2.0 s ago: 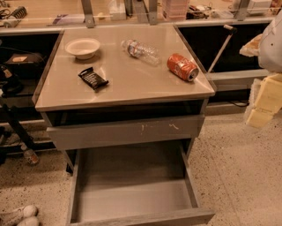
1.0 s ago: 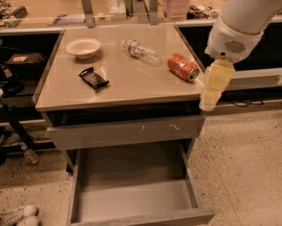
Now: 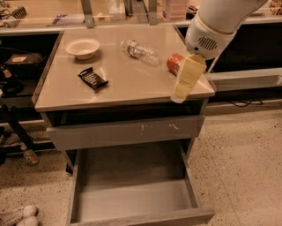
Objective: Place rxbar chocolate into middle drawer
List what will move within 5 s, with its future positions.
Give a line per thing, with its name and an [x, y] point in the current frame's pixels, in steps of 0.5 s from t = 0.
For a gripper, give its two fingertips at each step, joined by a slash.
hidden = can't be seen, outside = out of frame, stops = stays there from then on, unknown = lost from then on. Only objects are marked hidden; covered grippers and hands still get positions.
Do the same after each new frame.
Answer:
yellow robot gripper: [177, 101]/[192, 52] [162, 93]/[180, 45] [152, 94]/[171, 47] [130, 93]/[145, 49] [113, 92]/[130, 50] [99, 87]/[118, 47] [93, 83]/[112, 46] [89, 84]/[111, 48] [80, 87]/[105, 54] [73, 89]/[102, 60] [71, 91]/[103, 70]

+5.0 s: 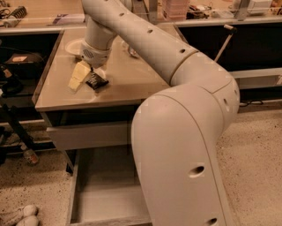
black chocolate rxbar: [93, 79] [93, 79] [92, 81] [90, 84] [89, 84] [99, 91] [115, 105] [121, 112] [134, 134] [134, 147] [134, 160]
yellow robot gripper: [71, 91]/[103, 70] [80, 92]/[99, 75] [84, 91]/[95, 79] [85, 90]/[92, 80] [85, 90]/[92, 81] [94, 96]/[102, 87] [110, 111]/[119, 101] [115, 117]/[124, 107] [126, 137]/[137, 128] [126, 149]/[137, 141] [126, 162]/[137, 154]

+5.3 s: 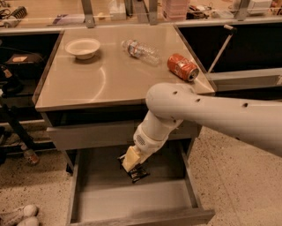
black chocolate rxbar: [133, 168] [132, 169] [130, 170] [126, 174] [125, 177] [124, 180] [123, 185] [124, 185] [125, 185] [126, 184] [127, 183]
yellow robot gripper: [126, 170]/[137, 163] [124, 171]/[135, 165] [122, 171]/[134, 167] [119, 176]/[131, 174] [118, 178]/[131, 178] [118, 181]/[131, 180] [117, 185]/[130, 186] [118, 185]/[131, 186] [119, 185]/[132, 185] [121, 184]/[133, 185] [122, 183]/[134, 185]

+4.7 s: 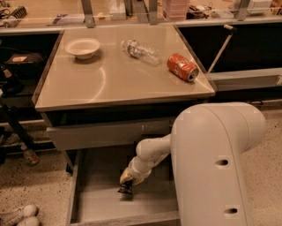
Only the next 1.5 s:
black chocolate rxbar: [127, 183] [129, 184] [130, 187] [130, 188]
yellow robot gripper: [121, 183]/[133, 185] [123, 183]/[136, 185] [119, 181]/[144, 185] [113, 180]/[150, 185]

